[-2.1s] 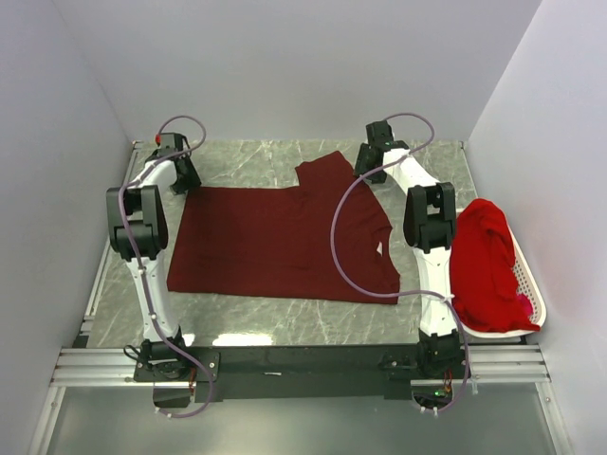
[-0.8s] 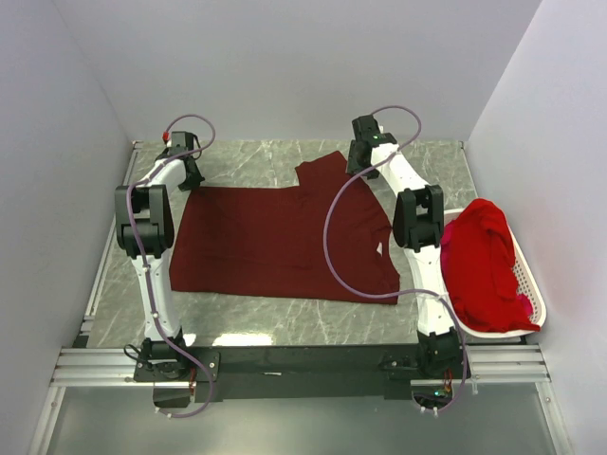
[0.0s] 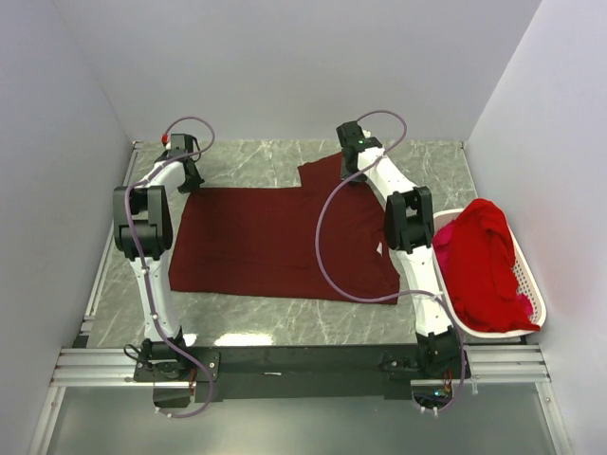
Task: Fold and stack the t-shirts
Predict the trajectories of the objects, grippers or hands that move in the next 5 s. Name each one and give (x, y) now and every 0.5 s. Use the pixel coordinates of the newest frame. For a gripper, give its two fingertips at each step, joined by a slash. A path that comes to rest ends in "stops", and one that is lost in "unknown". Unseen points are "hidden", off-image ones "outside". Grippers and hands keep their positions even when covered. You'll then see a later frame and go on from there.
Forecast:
maroon t-shirt: (289, 237) (288, 236) (287, 237) (286, 239) (285, 240) (285, 242) (285, 249) (285, 253) stops
robot's left gripper: (192, 190)/(192, 190) (189, 178)/(189, 178) (183, 183)/(183, 183) (174, 195)/(174, 195) (178, 191)/(178, 191) (181, 184)/(181, 184) (182, 203)/(182, 203) (179, 214)/(179, 214) (175, 230)/(184, 223) (181, 210)/(184, 207) (200, 233)/(203, 231)
robot's right gripper: (352, 184)/(352, 184) (358, 179)/(358, 179) (360, 186)/(360, 186) (358, 207)/(358, 207) (364, 205)/(364, 205) (367, 189)/(367, 189) (374, 216)/(374, 216) (369, 230)/(369, 230) (363, 243)/(372, 245) (362, 214)/(372, 217) (358, 215)/(369, 217)

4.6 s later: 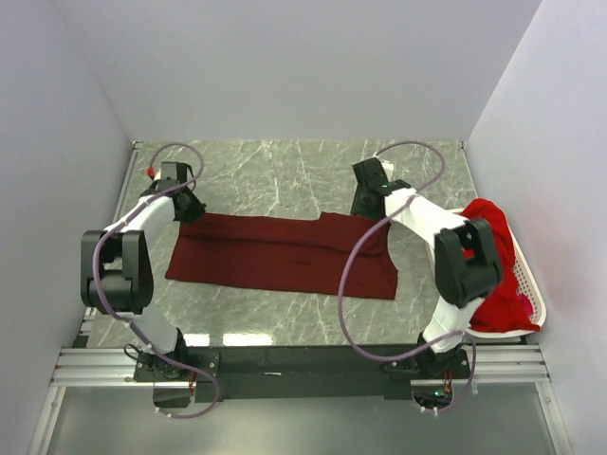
robot's left gripper: (197, 216)/(200, 214) (201, 235)/(203, 233) (201, 235)/(203, 233) (201, 235)/(203, 233) (201, 235)/(203, 233) (201, 235)/(203, 233) (201, 235)/(203, 233) (201, 235)/(203, 233) (198, 239)/(200, 236) (191, 237)/(195, 232) (204, 238)/(206, 236)
robot's right gripper: (357, 213)/(367, 215) (363, 214)/(373, 216) (371, 214)/(381, 217) (377, 219)/(380, 219) (378, 214)/(378, 214) (365, 234)/(365, 234) (362, 265)/(362, 265) (363, 282)/(363, 282) (366, 286)/(370, 287) (362, 279)/(372, 282) (334, 266)/(344, 268)

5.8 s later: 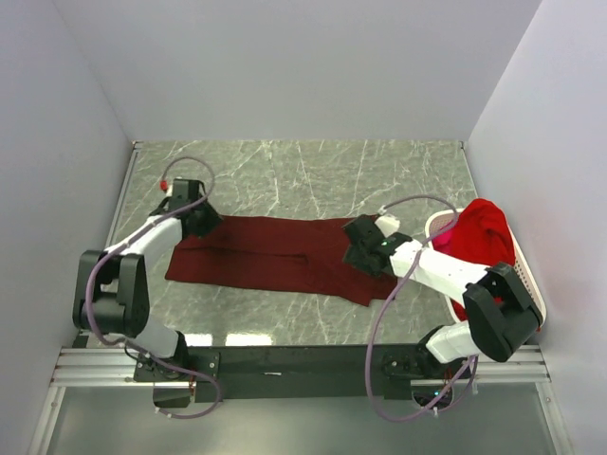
maroon t-shirt: (286, 255) (286, 253) (294, 250) (306, 250) (306, 252) (306, 252) (304, 250) (296, 246) (291, 242) stops
robot's left gripper: (212, 228)/(220, 221) (225, 243)/(231, 238) (253, 270)/(261, 262) (277, 290)/(290, 279) (242, 245)/(262, 234) (282, 183)/(300, 184) (296, 189)/(310, 192) (291, 188)/(292, 188) (249, 186)/(263, 181) (226, 216)/(240, 207) (237, 314)/(249, 306)
robot's right gripper: (350, 260)/(366, 267) (348, 245)/(361, 256) (344, 204)/(356, 211) (344, 182)/(358, 189) (353, 168)/(371, 175) (367, 201)/(378, 207) (361, 202)/(368, 206) (342, 184)/(355, 188) (328, 158)/(353, 163) (325, 247)/(349, 250) (327, 315)/(344, 319)

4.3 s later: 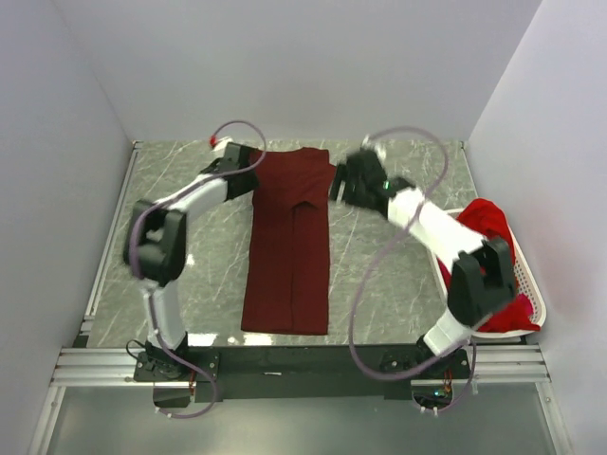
maroon t-shirt: (289, 241) (289, 241) (289, 241) (290, 242) (293, 248) (294, 247) (292, 223) (292, 217) stops
robot's left gripper: (235, 193)/(252, 186) (237, 297)/(250, 290) (241, 320)/(252, 312) (245, 322)/(247, 321) (248, 333)/(248, 333) (259, 326)/(259, 326) (258, 239)/(258, 239) (256, 213)/(262, 208) (239, 220)/(250, 211) (245, 269)/(259, 258) (254, 274)/(262, 266)
robot's right gripper: (333, 198)/(359, 204) (333, 303)/(351, 307) (319, 323)/(334, 328) (313, 324)/(322, 327) (337, 331)/(337, 331) (339, 324)/(339, 324) (328, 244)/(328, 244) (317, 210)/(324, 211) (327, 221)/(347, 226) (329, 264)/(346, 269) (329, 265)/(341, 270)

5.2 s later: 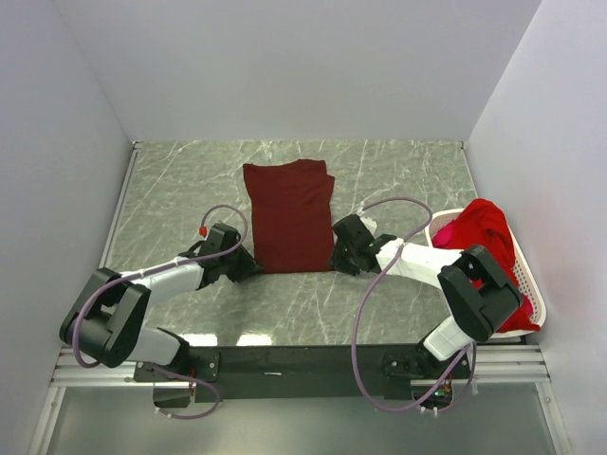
maroon t-shirt: (292, 217) (295, 232) (297, 248) (297, 233) (298, 224) (299, 217) (299, 217) (299, 217) (297, 215) (226, 181) (196, 168)
robot's left gripper: (256, 271)/(261, 267) (259, 273)/(259, 273) (255, 302)/(255, 302) (252, 232)/(252, 232) (263, 188)/(263, 188) (251, 184)/(267, 171) (243, 209)/(264, 200) (259, 206)/(279, 201) (271, 205)/(271, 205) (196, 176)/(196, 176) (168, 161)/(168, 161)
robot's right gripper: (330, 264)/(337, 267) (333, 268)/(333, 268) (335, 308)/(335, 308) (338, 239)/(338, 239) (337, 198)/(337, 198) (336, 183)/(353, 189) (319, 222)/(336, 224) (329, 224)/(345, 227) (326, 210)/(346, 214) (338, 207)/(359, 211) (342, 213)/(363, 218)

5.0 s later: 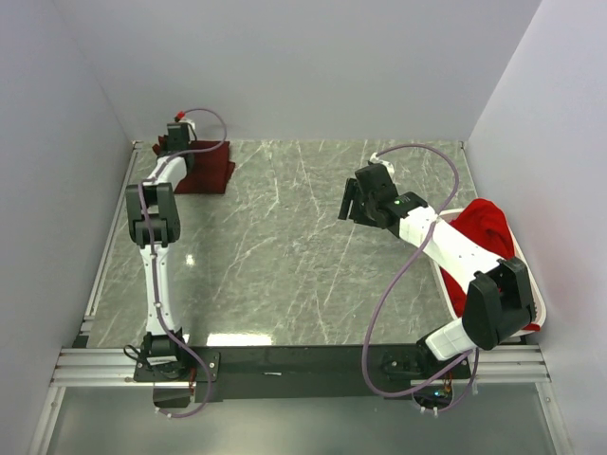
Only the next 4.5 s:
maroon t-shirt: (194, 167) (177, 164) stops
bright red t-shirt: (485, 269) (485, 269) (485, 269) (485, 269) (485, 269) (485, 269) (484, 264) (471, 125) (364, 175) (325, 244)
robot's left gripper: (166, 161)/(166, 161) (150, 154)/(151, 154) (129, 141)/(149, 140) (182, 116)/(211, 103) (279, 193)/(309, 190) (268, 206)/(298, 208) (266, 205)/(297, 208) (230, 165)/(262, 161) (227, 171)/(257, 163) (251, 285)/(272, 279)
robot's right gripper: (342, 213)/(363, 218) (342, 212)/(363, 216) (343, 212)/(364, 216) (366, 194)/(390, 202) (466, 209)/(483, 229) (483, 213)/(496, 232) (490, 213)/(490, 213) (508, 83)/(508, 83) (390, 87)/(411, 98) (366, 241)/(380, 248)

